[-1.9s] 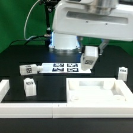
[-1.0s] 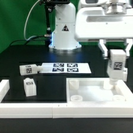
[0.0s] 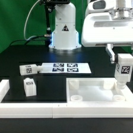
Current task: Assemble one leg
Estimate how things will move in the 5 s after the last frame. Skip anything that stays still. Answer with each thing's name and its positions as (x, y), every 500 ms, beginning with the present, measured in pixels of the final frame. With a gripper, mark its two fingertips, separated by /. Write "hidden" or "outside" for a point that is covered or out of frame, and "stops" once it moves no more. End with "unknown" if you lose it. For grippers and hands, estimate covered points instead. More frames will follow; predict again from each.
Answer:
white table leg with tags: (124, 70) (123, 76) (122, 80) (121, 84) (121, 85) (121, 86) (121, 86) (120, 86) (119, 86) (119, 87) (119, 87)
gripper: (118, 62)/(129, 62) (115, 67)/(126, 67) (117, 71)/(128, 71) (116, 75)/(127, 75) (115, 78)/(126, 79) (108, 78)/(131, 78) (105, 77)/(131, 78) (106, 79)/(131, 80) (113, 79)/(125, 80) (116, 79)/(126, 82) (119, 80)/(124, 84)

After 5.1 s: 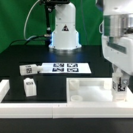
gripper: (118, 80)/(122, 83) (110, 79)/(125, 84) (105, 80)/(128, 83) (108, 82)/outside (115, 81)/(126, 82) (117, 81)/(122, 84) (116, 80)/(126, 85) (112, 80)/outside (110, 82)/(132, 83) (115, 82)/(126, 84) (118, 81)/(124, 84)

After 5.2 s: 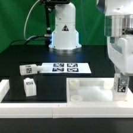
white table leg with tags: (121, 88) (120, 88) (120, 88) (119, 88) (119, 88) (119, 88) (120, 88) (120, 88) (120, 88) (118, 88) (115, 87)
white square tabletop: (97, 91) (97, 91) (97, 91) (97, 91) (97, 91) (97, 91) (97, 91) (97, 91) (97, 91) (96, 91) (94, 90)
gripper: (120, 81)/(122, 85) (113, 79)/(128, 86) (108, 81)/(132, 86) (109, 82)/(130, 84) (114, 82)/(124, 84) (117, 81)/(120, 85) (117, 81)/(118, 85) (119, 80)/outside (110, 83)/outside (113, 84)/(126, 86) (109, 83)/(120, 86)

